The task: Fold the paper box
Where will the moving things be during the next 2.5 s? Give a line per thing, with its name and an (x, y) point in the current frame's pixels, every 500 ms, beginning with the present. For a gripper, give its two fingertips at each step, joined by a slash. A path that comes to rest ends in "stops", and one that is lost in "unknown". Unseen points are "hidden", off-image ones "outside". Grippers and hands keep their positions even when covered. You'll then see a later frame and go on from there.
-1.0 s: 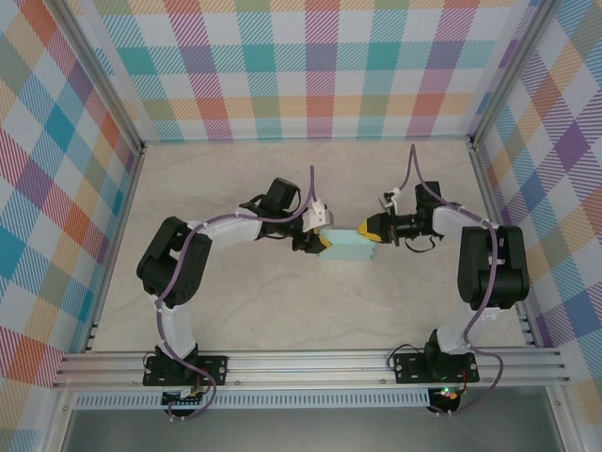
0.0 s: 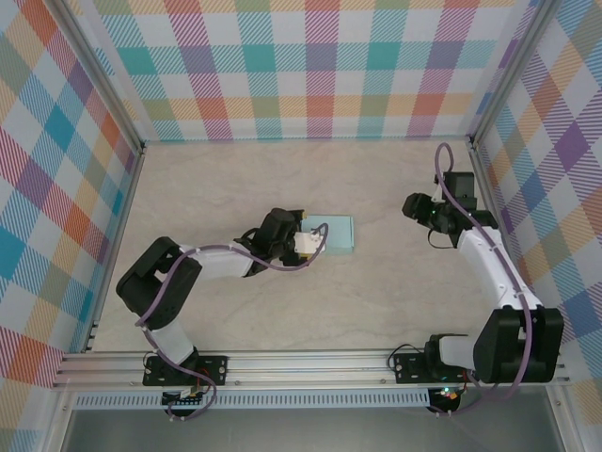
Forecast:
robot's left gripper: (306, 219)/(309, 251) (245, 195)/(273, 218) (201, 219)/(231, 221) (197, 226)/(228, 226) stops
robot's right gripper: (408, 206)/(424, 212) (404, 218)/(438, 219) (390, 235)/(422, 234) (402, 218)/(433, 219) (401, 217)/(432, 219) (396, 217)/(427, 217)

